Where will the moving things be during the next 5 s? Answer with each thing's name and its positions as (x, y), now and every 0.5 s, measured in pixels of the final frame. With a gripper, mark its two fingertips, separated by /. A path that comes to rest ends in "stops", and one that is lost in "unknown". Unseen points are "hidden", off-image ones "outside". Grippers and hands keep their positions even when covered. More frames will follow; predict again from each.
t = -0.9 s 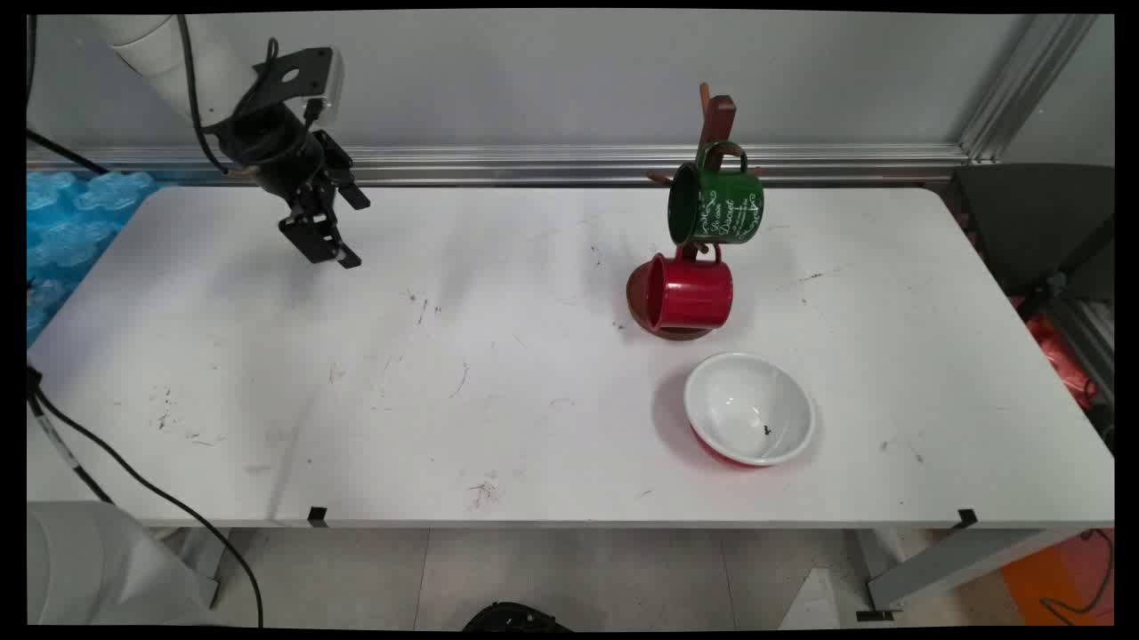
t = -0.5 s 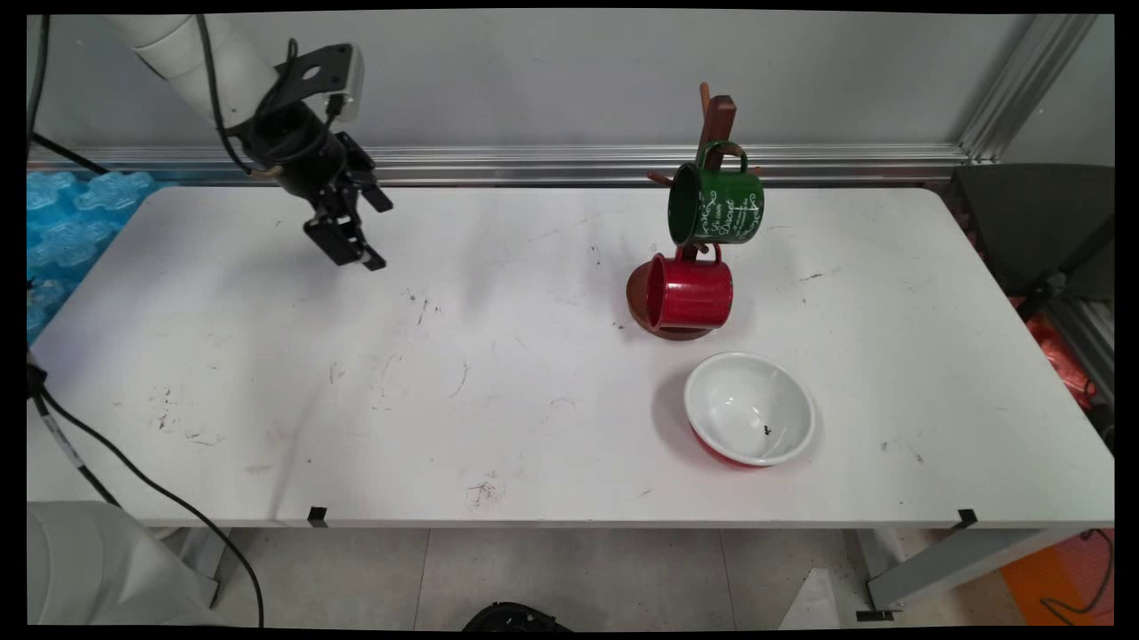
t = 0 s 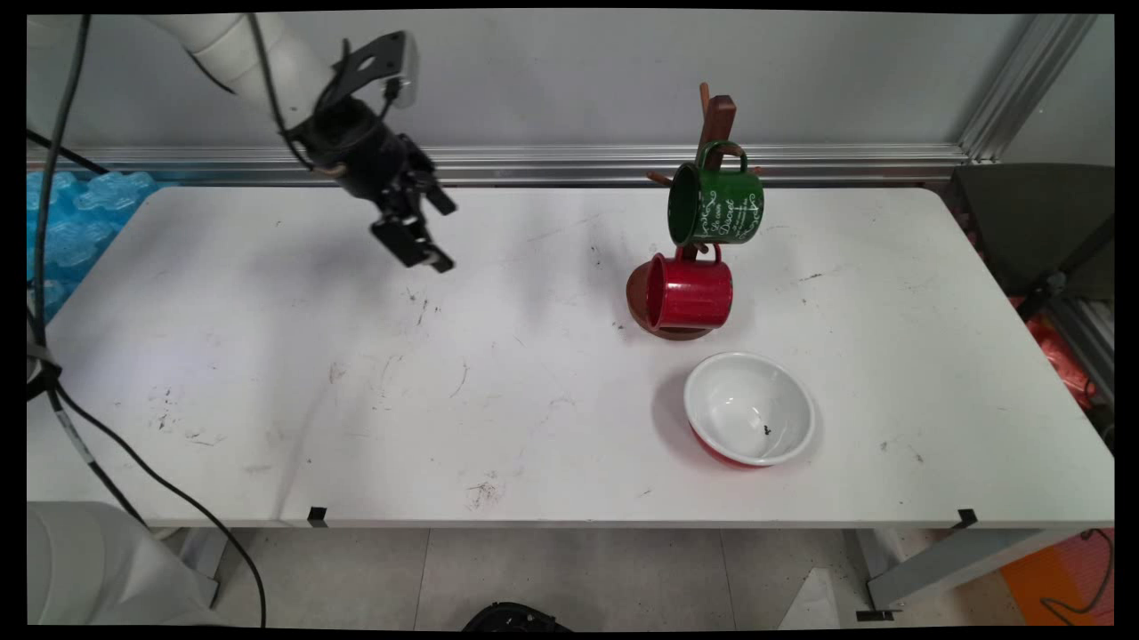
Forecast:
robot gripper: (447, 267)/(450, 208) (535, 260)/(532, 205) (596, 247)/(587, 195) (656, 234)/(639, 185) (689, 234)/(670, 186) (704, 238)/(685, 192) (716, 237)/(695, 192) (722, 238)/(700, 193) (727, 231)/(709, 200) (725, 224)/(717, 209) (732, 225)/(727, 215)

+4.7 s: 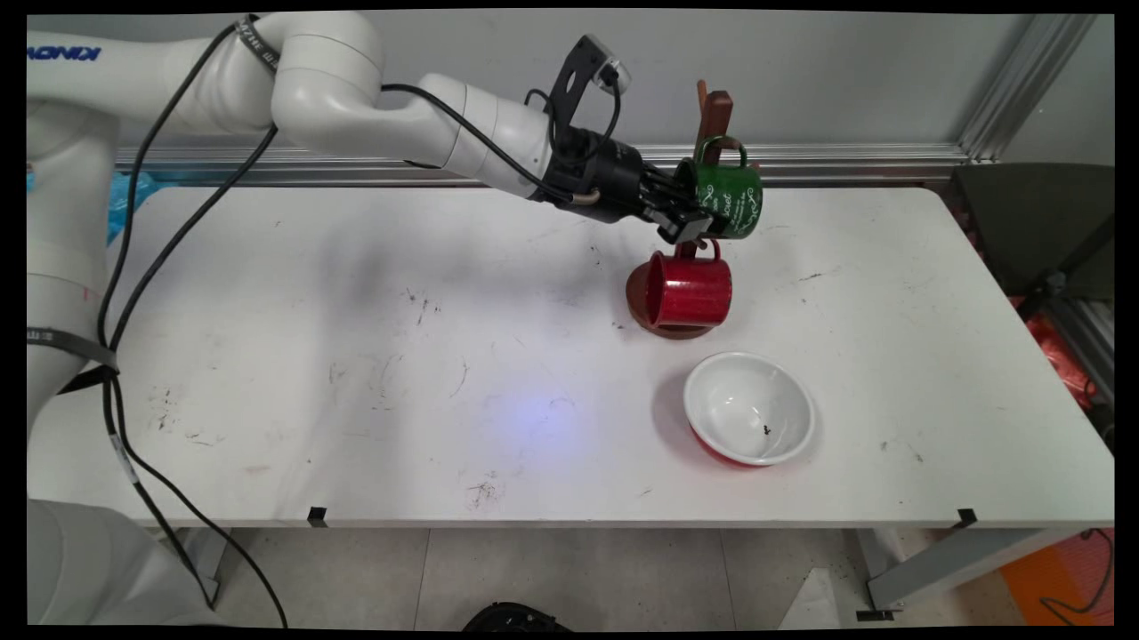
green mug with white lettering: (715, 196) (727, 199) (738, 202) (731, 217) (668, 248) (595, 252) (546, 241) (513, 239) (501, 238) (497, 243) (497, 250)
robot gripper: (724, 222)/(719, 212) (736, 227)/(730, 216) (747, 232)/(742, 221) (738, 248)/(734, 237) (666, 279)/(666, 267) (584, 280)/(586, 270) (530, 267)/(534, 258) (493, 261)/(499, 253) (481, 260)/(488, 252) (478, 264)/(485, 256) (478, 269)/(485, 262)

